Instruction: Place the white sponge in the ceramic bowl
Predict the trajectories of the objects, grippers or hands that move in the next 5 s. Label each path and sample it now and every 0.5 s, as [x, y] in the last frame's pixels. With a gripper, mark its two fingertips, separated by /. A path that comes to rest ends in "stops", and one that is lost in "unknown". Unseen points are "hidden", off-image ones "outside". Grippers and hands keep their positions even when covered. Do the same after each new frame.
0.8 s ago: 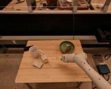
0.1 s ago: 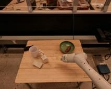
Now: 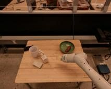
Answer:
robot's right gripper: [58, 58]/[57, 58] [58, 58]/[57, 58] [58, 58]/[57, 58] [58, 58]/[57, 58] [55, 58]/[54, 58] [55, 58]/[54, 58] [48, 63]/[45, 65] [49, 61]/[40, 68] [48, 62]/[39, 70] [45, 63]/[36, 71] [43, 62]/[35, 69]

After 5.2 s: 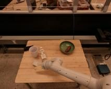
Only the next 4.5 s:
white sponge: [38, 64] [38, 64] [38, 64] [39, 63] [43, 62] [50, 61] [58, 60] [65, 58] [65, 53] [65, 48]
small white bottle: [43, 54] [43, 53] [43, 52] stops
robot's right gripper: [43, 61]/[35, 68] [43, 60]/[35, 67] [41, 61]/[36, 65] [39, 63]/[38, 64] [42, 62]/[42, 62] [54, 62]/[53, 62] [65, 59]/[64, 60] [66, 59]/[66, 59] [67, 53]/[66, 53] [67, 48]/[64, 48]

